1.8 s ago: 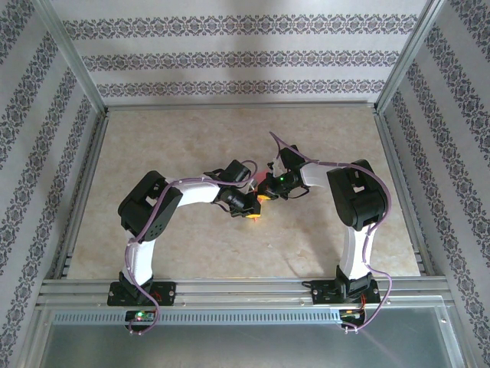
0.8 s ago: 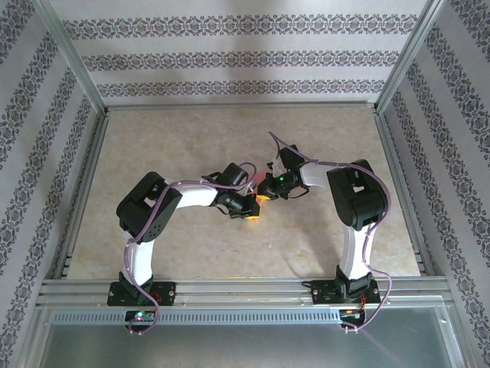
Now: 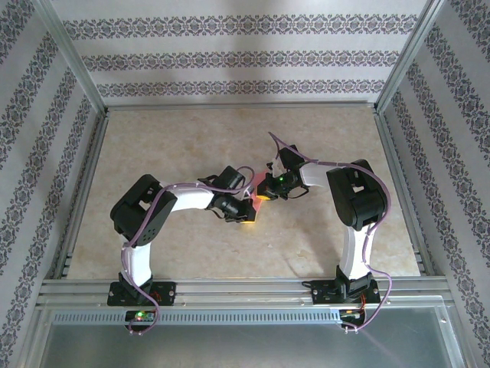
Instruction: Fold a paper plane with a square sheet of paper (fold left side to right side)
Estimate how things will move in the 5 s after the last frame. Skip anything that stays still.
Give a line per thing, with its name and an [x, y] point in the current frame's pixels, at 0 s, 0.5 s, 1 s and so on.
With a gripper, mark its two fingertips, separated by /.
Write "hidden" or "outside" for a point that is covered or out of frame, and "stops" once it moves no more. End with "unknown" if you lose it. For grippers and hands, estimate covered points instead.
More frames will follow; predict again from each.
red folded paper plane: [260, 192] [260, 192] [260, 192] [260, 192] [260, 192] [260, 192] [260, 192] [260, 192] [260, 192] [261, 191] [266, 185]
robot's left gripper: [254, 222]/[255, 221] [255, 217]/[255, 217] [261, 210]/[261, 210] [261, 206]/[262, 206] [259, 211]/[260, 211] [255, 221]/[255, 221] [249, 224]/[249, 224] [229, 182]/[234, 182] [216, 179]/[223, 179] [213, 181]/[220, 181] [208, 177]/[217, 176]
robot's right gripper: [257, 197]/[257, 197] [257, 197]/[257, 197] [257, 197]/[257, 197] [257, 197]/[257, 197] [257, 197]/[257, 197] [257, 197]/[257, 197] [255, 193]/[259, 195] [256, 173]/[270, 173] [250, 184]/[266, 181] [258, 183]/[264, 181] [269, 171]/[269, 171]

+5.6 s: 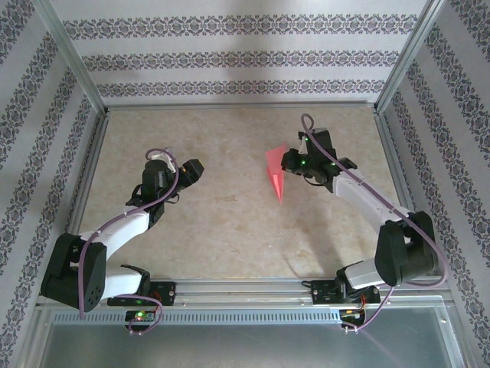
red folded paper plane: [277, 169] [263, 162] [248, 156] [239, 153] [238, 154] [237, 154] [238, 161] [245, 176] [250, 188] stops
robot's left gripper: [191, 170]/[201, 164] [191, 169]/[201, 162] [209, 161]/[213, 156] [217, 155]/[218, 151] [221, 154]/[223, 149] [225, 157]/[227, 153] [226, 156]/[226, 156] [234, 179]/[235, 178] [240, 182]/[240, 182] stops
robot's right gripper: [283, 161]/[283, 161] [239, 161]/[239, 161] [241, 154]/[241, 155] [250, 144]/[250, 144] [249, 144]/[249, 144] [246, 145]/[246, 145] [249, 152]/[249, 152] [255, 172]/[261, 176] [254, 185]/[265, 187] [244, 197]/[256, 198] [244, 196]/[256, 195]

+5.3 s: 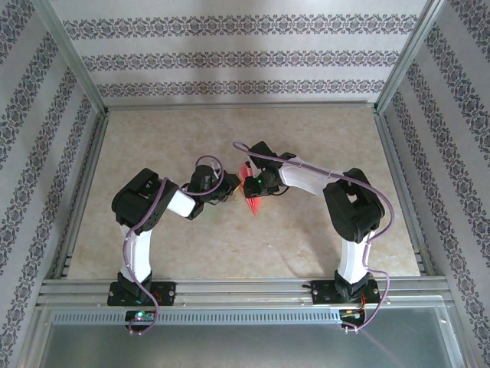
red folded paper plane: [251, 186] [251, 186] [251, 186] [250, 186] [250, 187] [251, 187] [253, 180] [256, 171] [259, 161] [260, 157] [260, 157]
robot's left gripper: [241, 181]/[241, 181] [241, 181]/[241, 181] [241, 181]/[241, 181] [241, 181]/[241, 180] [241, 180]/[242, 180] [239, 184]/[242, 180] [204, 169]/[209, 162] [184, 176]/[195, 169] stops
robot's right gripper: [248, 194]/[257, 193] [246, 194]/[257, 192] [247, 196]/[257, 194] [252, 196]/[257, 195] [250, 196]/[254, 195] [251, 197]/[252, 197] [258, 170]/[258, 170] [260, 160]/[261, 160] [260, 165]/[262, 165] [258, 165]/[265, 165] [259, 166]/[267, 166]

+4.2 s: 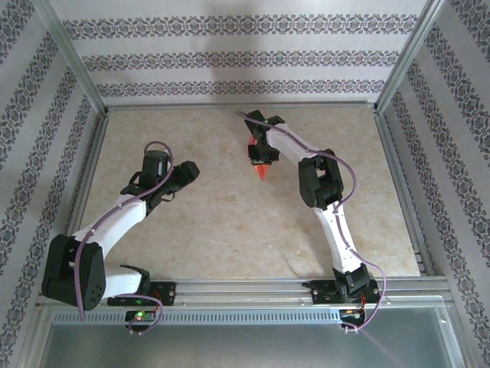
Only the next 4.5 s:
robot's left gripper: [185, 177]/[196, 170] [185, 176]/[196, 169] [185, 174]/[197, 167] [183, 174]/[196, 165] [172, 172]/[189, 161] [147, 164]/[169, 150] [122, 162]/[148, 149] [115, 164]/[143, 151] [115, 174]/[144, 164] [133, 179]/[159, 174]
robot's right gripper: [259, 165]/[263, 165] [258, 165]/[266, 165] [259, 165]/[268, 164] [260, 161]/[271, 160] [264, 155]/[279, 154] [298, 157]/[322, 155] [334, 166]/[364, 170] [329, 177]/[356, 181] [318, 170]/[344, 171] [318, 166]/[344, 167]

